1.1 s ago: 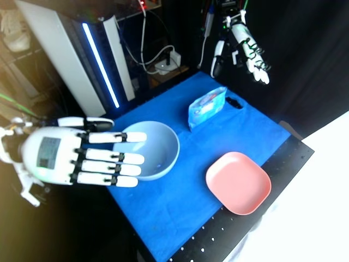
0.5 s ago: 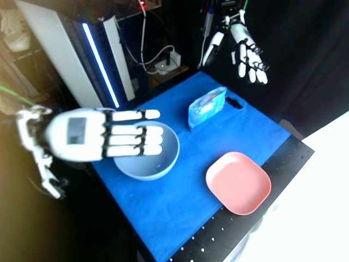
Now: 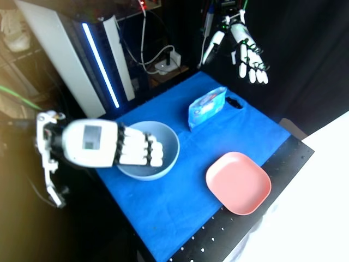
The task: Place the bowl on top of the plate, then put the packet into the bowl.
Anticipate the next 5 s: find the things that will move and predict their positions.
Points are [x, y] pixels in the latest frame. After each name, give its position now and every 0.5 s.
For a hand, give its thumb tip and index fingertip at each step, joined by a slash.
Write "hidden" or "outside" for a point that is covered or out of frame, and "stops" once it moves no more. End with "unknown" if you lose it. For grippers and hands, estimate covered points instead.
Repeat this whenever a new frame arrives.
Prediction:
light blue bowl: [146, 151] [154, 149] [159, 151] [159, 156] [176, 158] [213, 156] [234, 160] [244, 166] [252, 169] [250, 168] [252, 171]
pink square plate: [238, 183] [238, 183] [238, 183] [238, 183] [238, 183] [238, 183] [238, 183] [238, 184] [240, 184] [245, 183] [245, 183]
left robot hand: [125, 134]/[154, 139] [135, 138]/[155, 140] [143, 139]/[159, 139] [147, 135]/[168, 134] [162, 132]/[185, 130] [196, 134]/[214, 134] [222, 143]/[235, 145] [228, 146]/[243, 148] [227, 145]/[250, 147] [219, 140]/[252, 147] [204, 133]/[250, 144]

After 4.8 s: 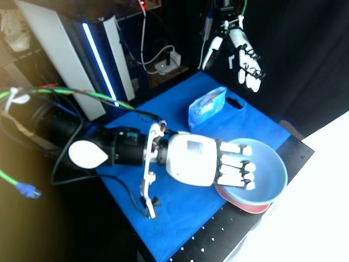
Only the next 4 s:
blue wipes packet: [207, 108] [207, 108] [207, 107] [212, 103] [230, 99] [246, 112] [255, 138] [259, 156] [264, 174]
left robot hand: [210, 140]/[251, 151] [194, 123]/[248, 134] [168, 114]/[219, 119] [153, 115]/[196, 119] [151, 118]/[190, 127] [150, 121]/[188, 133] [146, 122]/[181, 136] [133, 123]/[160, 140] [121, 123]/[140, 145]
right robot hand: [203, 69]/[242, 83] [203, 70]/[243, 83] [203, 77]/[240, 89] [209, 91]/[212, 104] [227, 82]/[231, 95] [243, 92]/[249, 106] [246, 104]/[261, 119] [234, 91]/[267, 101] [222, 79]/[273, 84]

